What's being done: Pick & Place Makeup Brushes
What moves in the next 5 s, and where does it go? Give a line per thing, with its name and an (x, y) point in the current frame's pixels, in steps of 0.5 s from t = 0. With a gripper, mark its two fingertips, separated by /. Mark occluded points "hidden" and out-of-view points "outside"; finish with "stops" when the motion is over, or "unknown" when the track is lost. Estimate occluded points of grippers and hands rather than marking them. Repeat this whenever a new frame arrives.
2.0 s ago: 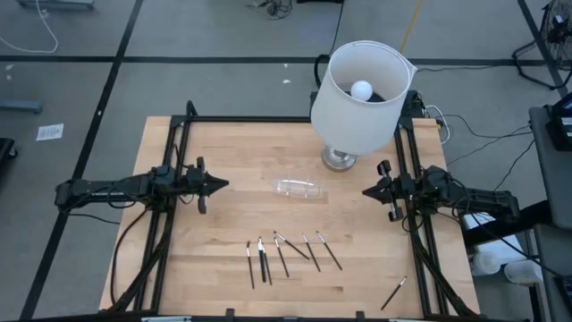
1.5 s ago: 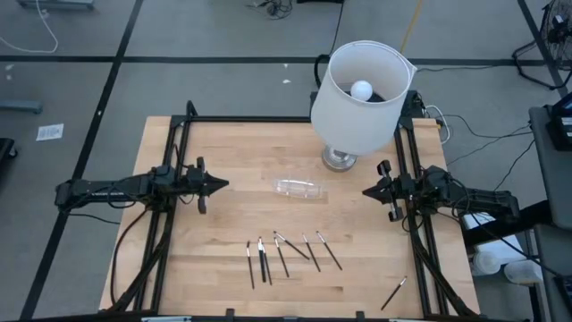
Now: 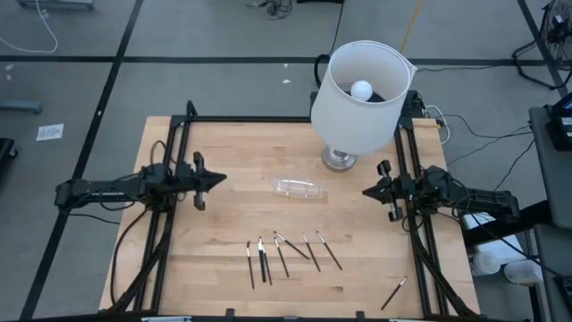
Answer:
robot's left gripper: (226, 175)/(226, 176) (224, 169)/(224, 170) (220, 162)/(220, 163) (222, 165)/(222, 166) (220, 160)/(221, 161) (219, 159)/(219, 160) (219, 158)/(219, 159) stops
robot's right gripper: (362, 195)/(362, 195) (362, 195)/(362, 195) (363, 194)/(363, 194) (364, 190)/(364, 190) (366, 182)/(366, 182) (333, 196)/(333, 196) (314, 222)/(314, 222) (339, 233)/(339, 233) (326, 238)/(327, 237) (324, 246)/(331, 238) (321, 254)/(328, 246)

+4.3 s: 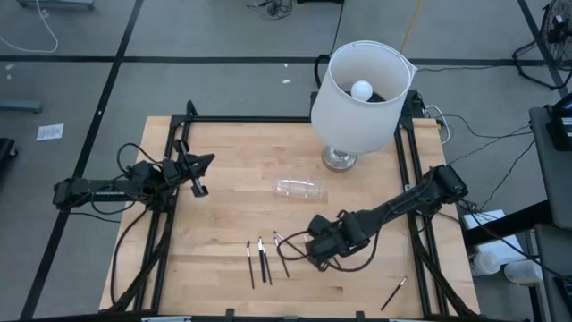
thin black makeup brush: (330, 251) (330, 251) (330, 251) (330, 251) (330, 251) (330, 251) (332, 250) (332, 248) (324, 240) (309, 236) (309, 220)
robot's right gripper: (322, 246)/(326, 240) (325, 246)/(332, 238) (326, 263)/(333, 256) (326, 256)/(333, 249) (326, 249)/(332, 241) (330, 249)/(337, 242) (335, 247)/(339, 242) (335, 243)/(336, 242) (317, 233)/(317, 233) (304, 235)/(304, 235) (300, 212)/(300, 212)

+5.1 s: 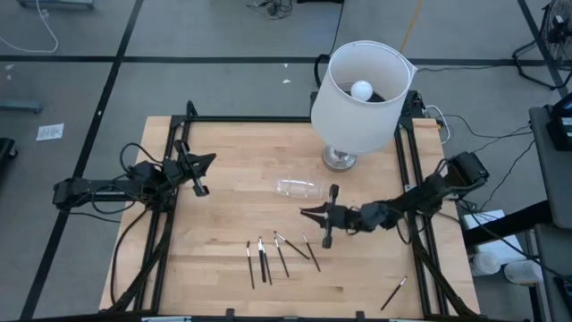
thin black makeup brush: (310, 213) (307, 213) (307, 209) (307, 203) (303, 191) (310, 185) (316, 178) stops
robot's right gripper: (301, 210)/(301, 210) (303, 212)/(303, 212) (305, 209)/(305, 209) (307, 201)/(307, 201) (300, 182)/(301, 182) (312, 172)/(312, 172) (317, 172)/(317, 172) (311, 174)/(311, 174) stops

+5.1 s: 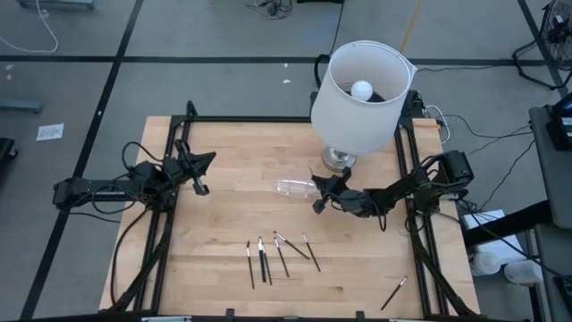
robot's right gripper: (312, 177)/(312, 177) (312, 178)/(312, 178) (312, 178)/(312, 178) (311, 180)/(311, 179) (310, 180)/(311, 179) (309, 181)/(310, 180) (309, 181)/(310, 180) (309, 182)/(310, 180) (308, 182)/(310, 178) (305, 185)/(308, 181) (290, 220)/(290, 220)

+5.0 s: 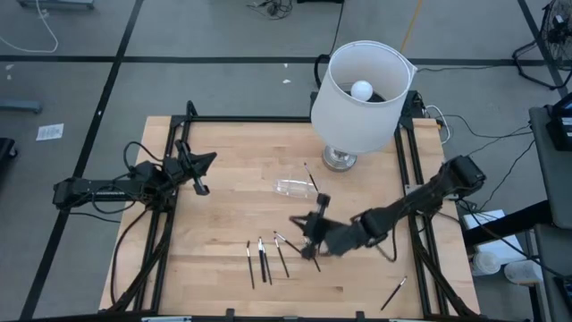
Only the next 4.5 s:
robot's right gripper: (290, 220)/(290, 220) (292, 251)/(292, 251) (306, 264)/(306, 264) (310, 267)/(310, 267) (310, 268)/(310, 268) (312, 268)/(312, 268) (317, 268)/(317, 268) (308, 271)/(308, 271) (310, 269)/(310, 269) (307, 256)/(307, 254)

